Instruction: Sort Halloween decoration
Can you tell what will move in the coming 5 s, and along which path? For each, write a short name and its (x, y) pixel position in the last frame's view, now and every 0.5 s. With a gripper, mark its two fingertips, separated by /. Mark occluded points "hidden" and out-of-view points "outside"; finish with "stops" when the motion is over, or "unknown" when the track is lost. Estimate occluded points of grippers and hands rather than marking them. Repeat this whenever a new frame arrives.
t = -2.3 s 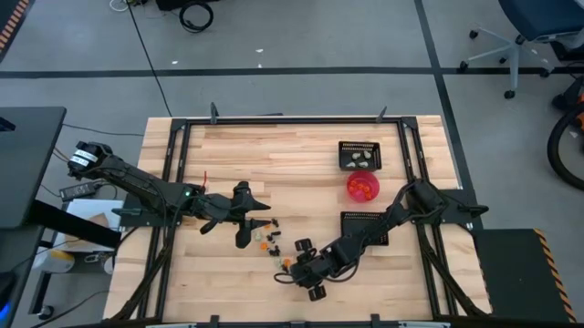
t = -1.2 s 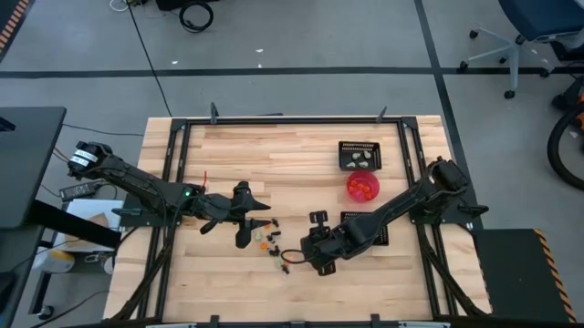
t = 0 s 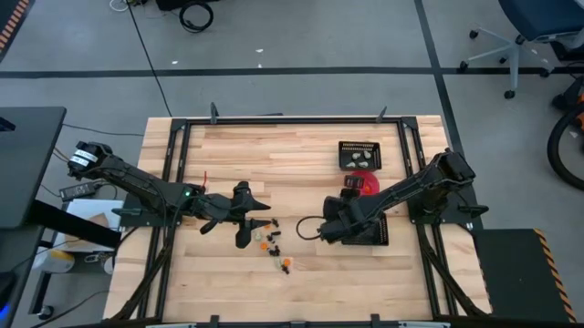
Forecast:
robot's right gripper: (344, 199)/(345, 192) (359, 186)/(360, 180) (360, 184)/(362, 178) (361, 186)/(363, 179) (354, 188)/(356, 180) (306, 219)/(307, 210) (285, 237)/(286, 228) (276, 239)/(275, 230) (276, 236)/(276, 229) (277, 234)/(277, 231) (291, 228)/(291, 225)

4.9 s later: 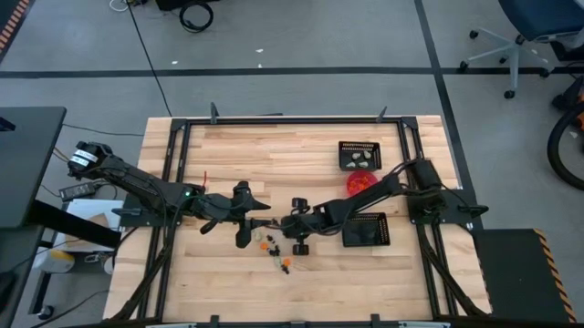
robot's left gripper: (270, 210)/(271, 221) (270, 210)/(271, 221) (270, 207)/(271, 218) (271, 205)/(273, 216) (272, 200)/(274, 211) stops
robot's right gripper: (286, 230)/(286, 227) (313, 224)/(313, 221) (346, 221)/(347, 218) (362, 220)/(363, 217) (369, 226)/(370, 223) (358, 227)/(358, 224) (355, 228)/(357, 221) (314, 229)/(315, 221) (288, 248)/(287, 239) (277, 273)/(273, 260) (276, 271)/(272, 258)

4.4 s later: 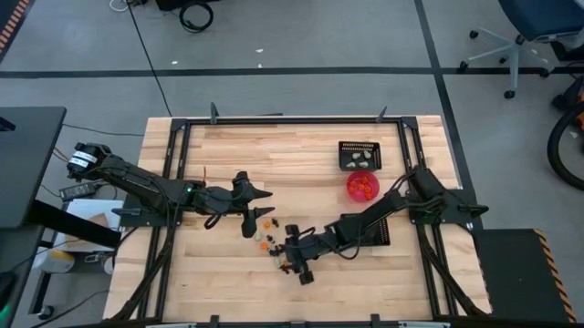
robot's right gripper: (279, 269)/(276, 256) (276, 272)/(272, 258) (276, 271)/(272, 259) (275, 268)/(273, 259) (277, 264)/(275, 258) (286, 250)/(285, 244) (292, 239)/(292, 232) (311, 213)/(312, 207) (329, 191)/(331, 185) (345, 174)/(347, 169) (356, 163)/(357, 158)

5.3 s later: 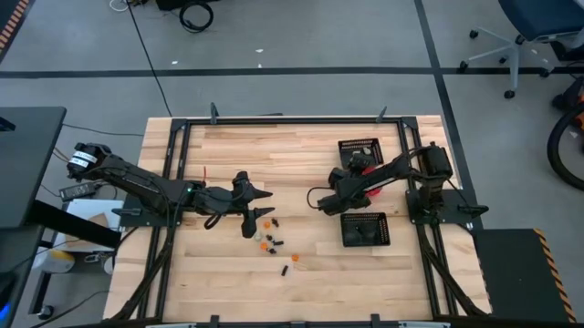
robot's right gripper: (354, 162)/(356, 158) (352, 157)/(356, 151) (354, 155)/(358, 150) (356, 152)/(360, 148) (354, 149)/(359, 145) (353, 150)/(358, 146) (353, 154)/(358, 149) (350, 157)/(357, 149) (325, 180)/(329, 170) (297, 223)/(298, 211) (285, 247)/(284, 234)

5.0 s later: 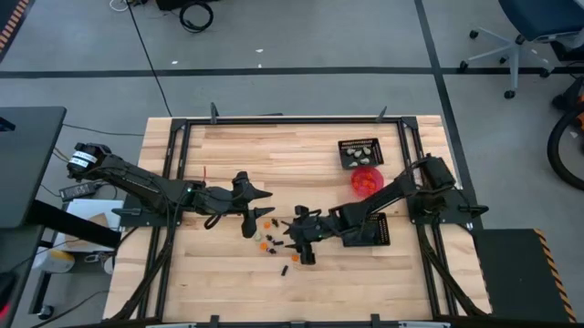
robot's right gripper: (285, 247)/(284, 234) (280, 248)/(279, 236) (280, 247)/(280, 239) (285, 240)/(285, 238) (299, 232)/(299, 229) (325, 222)/(325, 219) (365, 223)/(365, 221) (374, 231)/(375, 227) (362, 233)/(364, 225) (331, 242)/(332, 234) (301, 259)/(299, 250)

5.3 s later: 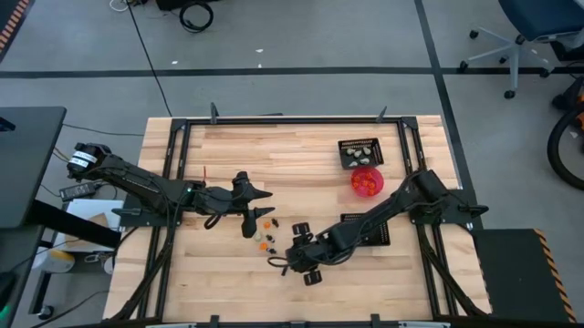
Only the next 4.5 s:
robot's right gripper: (294, 262)/(291, 250) (295, 265)/(293, 254) (295, 261)/(294, 255) (301, 254)/(300, 248) (313, 234)/(313, 229) (335, 213)/(336, 207) (351, 196)/(352, 192) (366, 203)/(370, 196) (390, 200)/(393, 192) (396, 200)/(398, 191)

